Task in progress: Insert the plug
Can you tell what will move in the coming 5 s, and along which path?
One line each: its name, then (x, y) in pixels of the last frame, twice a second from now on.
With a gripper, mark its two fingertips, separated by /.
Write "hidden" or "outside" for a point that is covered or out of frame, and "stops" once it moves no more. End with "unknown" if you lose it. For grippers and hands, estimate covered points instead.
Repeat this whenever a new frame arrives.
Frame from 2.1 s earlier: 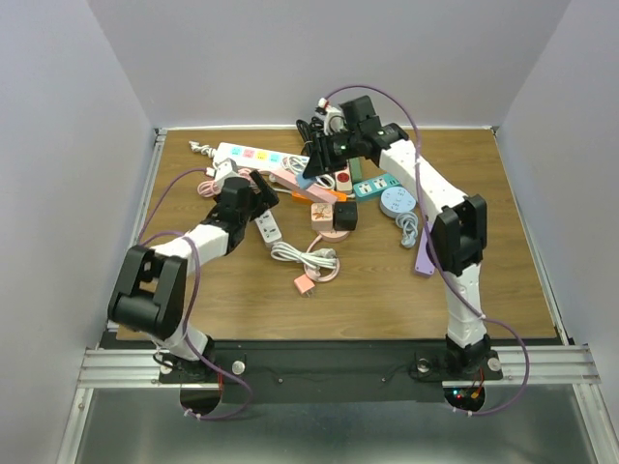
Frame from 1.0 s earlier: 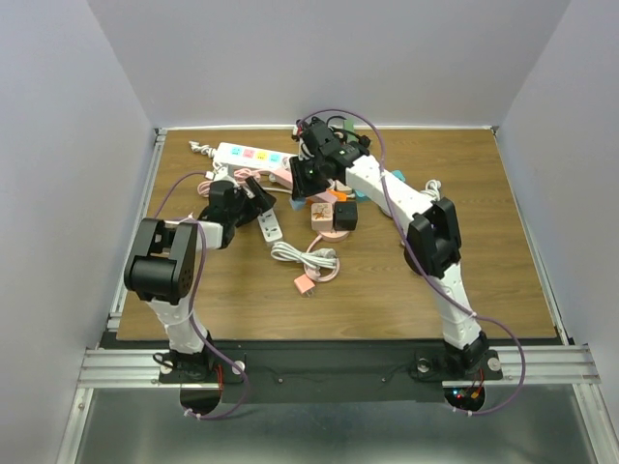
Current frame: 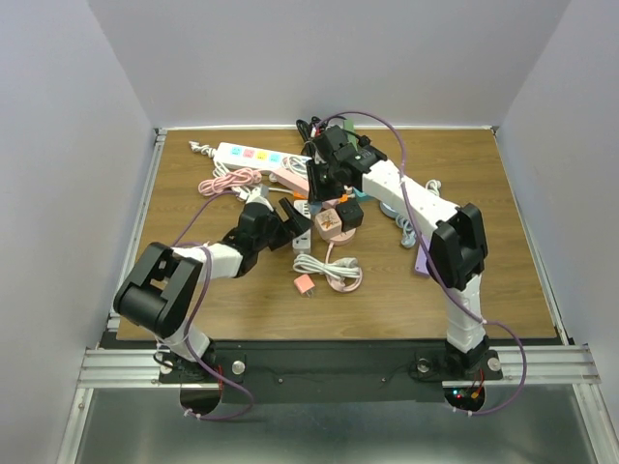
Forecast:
blue plug adapter: (315, 207) (300, 215) (295, 226) (297, 223) (296, 220) (296, 218) (296, 218) (297, 219) (298, 215) (297, 222) (297, 222)
robot's left gripper: (291, 233)/(311, 221) (262, 216)/(284, 205) stops
robot's right gripper: (310, 201)/(318, 200) (294, 208)/(302, 208) (292, 219)/(300, 219) (295, 216)/(303, 216) (294, 213)/(302, 213) (296, 208)/(304, 208) (294, 211)/(302, 211) (296, 211)/(304, 211) (296, 206)/(304, 206) (295, 214)/(303, 214) (294, 215)/(302, 214)

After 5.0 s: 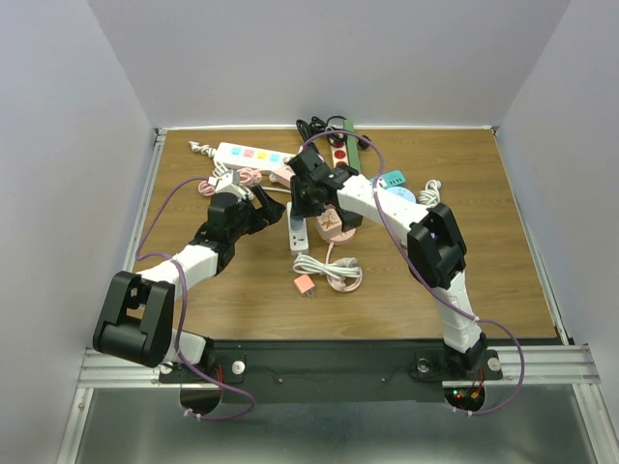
blue plug adapter: (297, 222) (296, 222) (293, 222) (290, 219) (288, 218) (286, 217) stops
pink plug adapter: (305, 284) (305, 284) (305, 284) (305, 284) (305, 284) (305, 284) (305, 284) (305, 284) (306, 284) (314, 284) (317, 280)
small white power strip: (298, 228) (298, 228) (296, 227) (293, 222) stops
robot's left gripper: (260, 216)/(283, 206) (260, 216)/(283, 206) (260, 216)/(283, 206) (252, 224)/(275, 213) (247, 225)/(269, 214) (242, 232)/(266, 221) (257, 256)/(282, 249) (276, 279)/(303, 272) (292, 291)/(321, 284) (306, 286)/(331, 281) (311, 284)/(328, 284)
robot's right gripper: (294, 215)/(302, 214) (294, 215)/(302, 215) (290, 215)/(298, 214) (286, 212)/(295, 211) (283, 211)/(291, 210) (278, 210)/(289, 208) (281, 201)/(307, 197) (325, 166)/(351, 168) (350, 174)/(374, 179) (360, 176)/(381, 181) (358, 178)/(378, 183)

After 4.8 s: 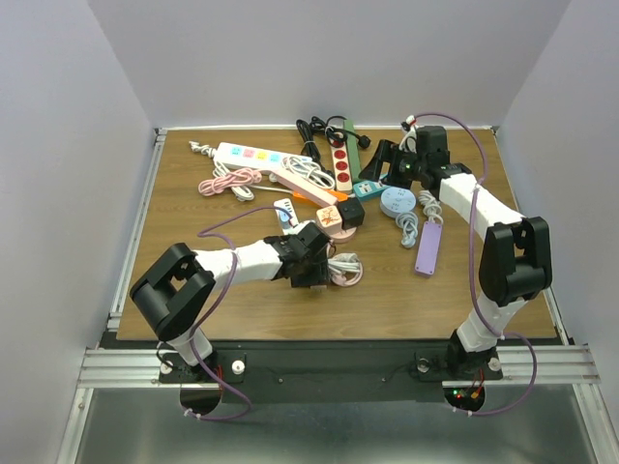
pink plug adapter: (317, 280) hidden hidden (326, 263) (329, 261) (329, 261) (327, 241) (332, 211) (308, 217) (298, 224) (294, 231)
robot's left gripper: (310, 285)/(328, 282) (310, 285)/(326, 287) (308, 270)/(323, 277) (317, 262)/(330, 272) (318, 260)/(331, 270) (318, 260)/(332, 269) (299, 249)/(324, 259) (260, 228)/(287, 227) (239, 218)/(265, 210) (233, 218)/(260, 211) (233, 217)/(259, 210)
robot's right gripper: (359, 176)/(379, 180) (357, 187)/(376, 192) (352, 201)/(365, 204) (329, 245)/(338, 243) (322, 259)/(329, 257) (321, 265)/(324, 264) (317, 247)/(321, 246) (330, 203)/(336, 203) (301, 210)/(309, 208) (293, 223)/(301, 220) (290, 228)/(298, 226)

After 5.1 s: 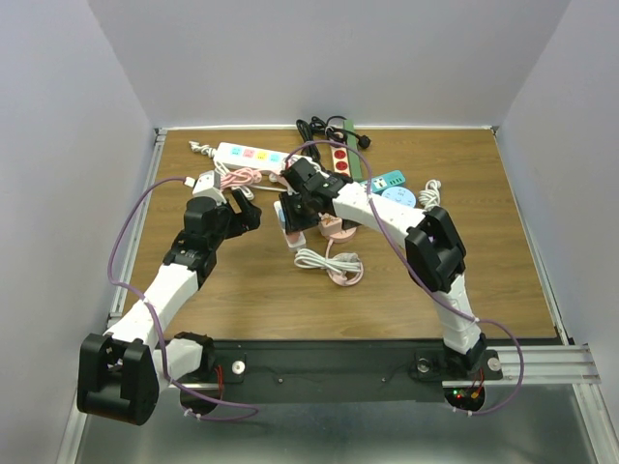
robot's right gripper: (289, 230)/(298, 228) (291, 228)/(299, 226) (290, 227)/(298, 225) (289, 231)/(297, 229) (289, 234)/(297, 231) (289, 235)/(297, 232) (286, 236)/(294, 232) (286, 239)/(295, 235) (283, 238)/(295, 233) (284, 244)/(306, 234) (325, 204)/(356, 200)

